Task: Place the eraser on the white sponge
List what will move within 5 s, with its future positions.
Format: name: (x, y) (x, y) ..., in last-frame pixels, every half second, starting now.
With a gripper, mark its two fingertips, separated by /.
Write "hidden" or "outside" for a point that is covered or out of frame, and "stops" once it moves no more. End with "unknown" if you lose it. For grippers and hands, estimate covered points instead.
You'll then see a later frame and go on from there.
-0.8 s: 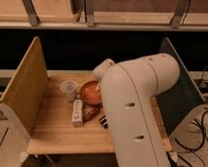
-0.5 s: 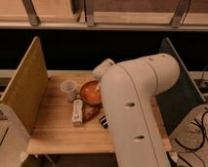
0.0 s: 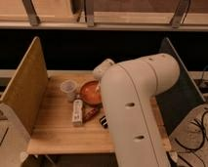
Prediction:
robot's right gripper: (98, 92)/(116, 94) (98, 92)/(116, 94) (98, 92)/(116, 94) (100, 90)/(119, 94) (104, 92)/(123, 96) (99, 101)/(119, 105) (100, 103)/(119, 107) (105, 104)/(124, 109) (105, 109)/(123, 115) (105, 111)/(122, 117) (111, 113)/(117, 115)

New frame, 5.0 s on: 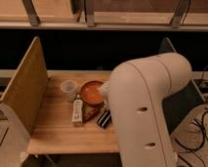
black eraser with white stripes: (106, 119) (107, 116) (107, 115) (107, 115) (109, 113) (109, 113) (110, 111) (113, 105) (116, 100) (117, 98) (118, 98)
robot's right gripper: (111, 113)/(117, 115) (112, 107)/(113, 108) (112, 107)/(113, 107) (112, 107)/(113, 107) (113, 105)/(114, 105) (113, 105)/(114, 106) (115, 102)/(116, 102) (121, 95)/(122, 95) (122, 92)/(123, 93) (123, 86)/(124, 86) (123, 93)/(125, 94)

